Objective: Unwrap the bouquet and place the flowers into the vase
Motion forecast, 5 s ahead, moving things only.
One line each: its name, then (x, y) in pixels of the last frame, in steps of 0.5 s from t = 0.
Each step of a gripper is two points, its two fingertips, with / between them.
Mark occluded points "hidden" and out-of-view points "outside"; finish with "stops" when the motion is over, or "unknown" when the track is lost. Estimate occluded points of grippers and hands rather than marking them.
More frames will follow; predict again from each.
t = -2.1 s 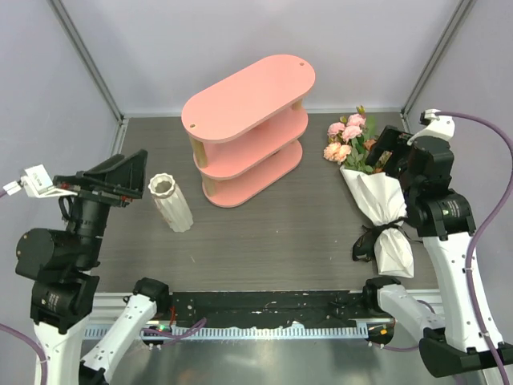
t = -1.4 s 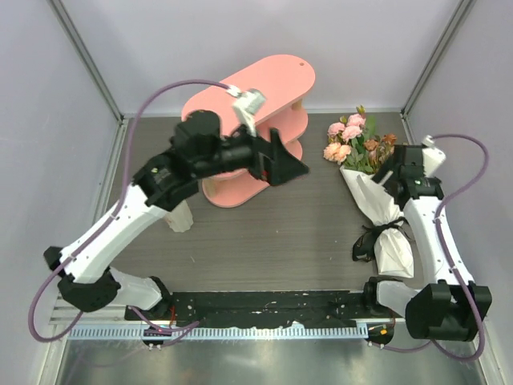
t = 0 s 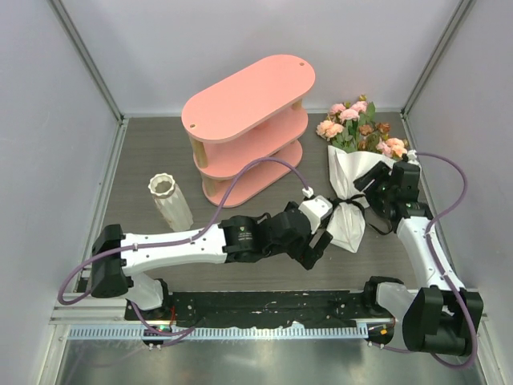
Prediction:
black ribbon with gold lettering: (347, 206) (346, 205) (346, 205) (343, 206) (339, 208) (335, 211) (329, 216) stops
robot's left gripper: (299, 231)/(321, 252) (296, 230)/(319, 249) (303, 224)/(325, 243) (305, 218)/(325, 232) (287, 223)/(306, 237) (297, 208)/(317, 220) (310, 202)/(321, 205) (320, 203)/(328, 206) (324, 204)/(337, 208) stops
robot's right gripper: (355, 182)/(368, 193) (351, 202)/(364, 210) (367, 203)/(379, 213) (330, 199)/(343, 206) (328, 190)/(334, 193) (331, 205)/(334, 207) (336, 209)/(339, 211) (336, 211)/(339, 213) stops

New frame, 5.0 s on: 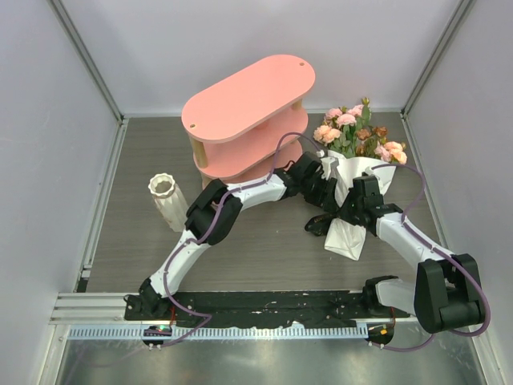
black ribbon with gold lettering: (329, 220) (329, 220) (331, 220) (332, 220) (336, 219) (336, 219) (336, 219) (336, 219) (340, 216) (344, 213) (345, 204)
robot's left gripper: (326, 206)/(336, 210) (327, 204)/(338, 211) (328, 205)/(331, 206) (325, 205)/(326, 206) (313, 196)/(319, 198) (302, 223)/(306, 224) (305, 224)/(309, 225) (305, 224)/(309, 225) (306, 224)/(311, 225) (307, 228)/(317, 229) (311, 228)/(317, 229)
robot's right gripper: (338, 214)/(341, 215) (339, 214)/(342, 216) (340, 215)/(343, 217) (340, 215)/(343, 216) (339, 191)/(349, 195) (328, 201)/(338, 201) (327, 207)/(338, 205) (329, 210)/(338, 207) (335, 207)/(335, 207) (346, 177)/(346, 177) (357, 142)/(357, 142)

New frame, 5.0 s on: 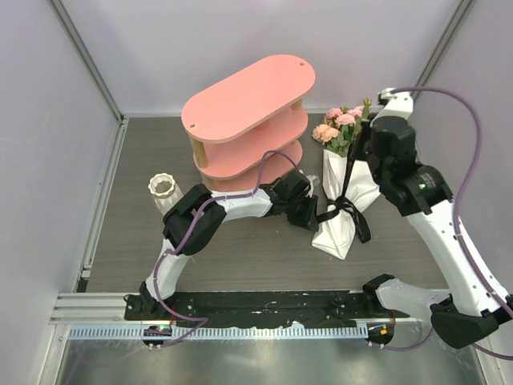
black ribbon with gold lettering: (345, 203) (362, 184) (370, 186) (370, 201) (370, 206) (370, 208) (372, 209) (374, 210) (364, 193) (338, 207) (319, 206)
robot's left gripper: (311, 228)/(318, 229) (311, 228)/(318, 229) (306, 216)/(322, 219) (334, 218)/(344, 225) (330, 217)/(340, 226) (340, 206)/(353, 217) (336, 216)/(343, 224) (345, 216)/(345, 216) (337, 175)/(338, 175) (318, 217)/(318, 217) (301, 223)/(302, 223)
robot's right gripper: (360, 136)/(360, 136) (420, 74)/(420, 74) (378, 99)/(378, 99) (415, 133)/(415, 133) (433, 139)/(433, 139) (432, 146)/(432, 146) (430, 147)/(430, 147) (431, 155)/(431, 155) (443, 144)/(443, 144) (344, 133)/(344, 133) (287, 145)/(291, 147)

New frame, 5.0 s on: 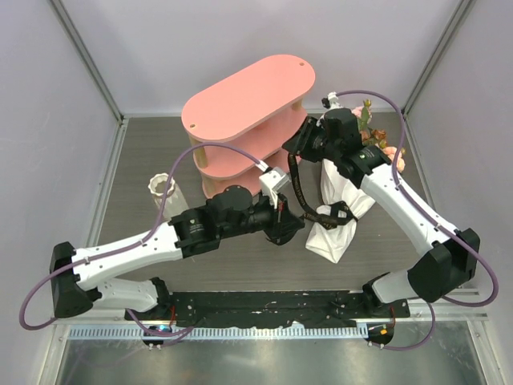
black ribbon with gold lettering: (317, 206) (338, 224) (348, 253) (347, 255) (347, 255) (347, 255) (348, 255) (348, 255) (349, 255) (350, 255) (351, 250)
robot's left gripper: (303, 223)/(304, 224) (346, 235)/(347, 237) (340, 248)/(347, 258) (319, 226)/(331, 233) (308, 232)/(323, 239) (306, 236)/(320, 243) stops
robot's right gripper: (284, 146)/(293, 149) (362, 181)/(375, 191) (351, 203)/(358, 209) (357, 209)/(361, 215) (354, 215)/(356, 222) (355, 214)/(356, 219) (361, 212)/(361, 212) (359, 208)/(362, 217) (354, 216)/(355, 222) (358, 209)/(359, 216) (358, 211)/(359, 212)

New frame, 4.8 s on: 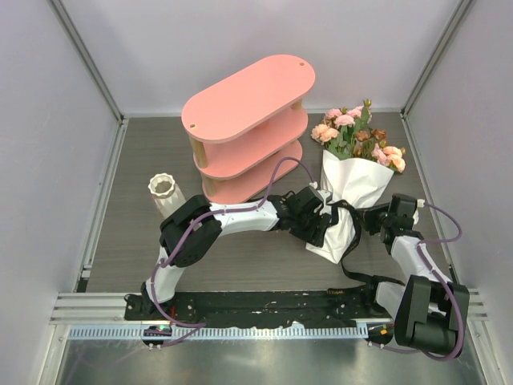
white wrapping paper: (345, 201) (345, 200) (345, 201) (345, 201) (345, 201) (345, 201) (346, 201) (346, 201) (346, 201) (347, 202) (354, 207)
black ribbon with gold lettering: (350, 253) (354, 243) (368, 200) (382, 157) (338, 154) (281, 160) (208, 205) (207, 238) (216, 249) stops
robot's left gripper: (308, 238)/(322, 245) (308, 238)/(322, 245) (308, 238)/(322, 245) (312, 231)/(329, 240) (289, 189)/(312, 200) (228, 178)/(253, 188) (177, 186)/(202, 196) (181, 185)/(207, 194) (183, 183)/(211, 190) (198, 182)/(227, 190) (222, 187)/(250, 197)
robot's right gripper: (358, 210)/(359, 214) (365, 202)/(365, 202) (388, 173)/(388, 173) (436, 103)/(436, 103) (415, 31)/(415, 31) (195, 86)/(195, 86) (146, 106)/(146, 106) (214, 170)/(214, 170) (207, 222)/(209, 222) (267, 197)/(286, 198) (348, 201)/(363, 211)

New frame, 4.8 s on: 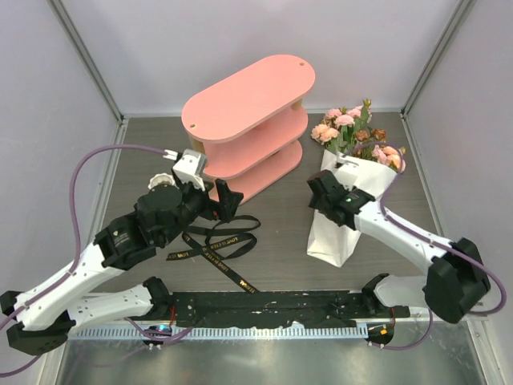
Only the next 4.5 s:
white wrapping paper: (347, 202) (365, 215) (374, 222) (375, 224) (374, 224) (374, 223) (373, 223) (371, 222) (367, 221) (361, 219)
robot's left gripper: (213, 184)/(242, 194) (230, 187)/(257, 199) (230, 189)/(257, 202) (235, 190)/(261, 203) (244, 190)/(270, 204) (252, 195)/(277, 209) (248, 192)/(273, 206) (250, 192)/(275, 206) stops
robot's right gripper: (318, 201)/(335, 207) (379, 211)/(389, 224) (383, 227)/(389, 236) (364, 209)/(367, 212) (326, 183)/(335, 191) (358, 198)/(374, 214) (358, 216)/(370, 229) (347, 205)/(347, 205) (282, 187)/(289, 189) (360, 177)/(374, 191)

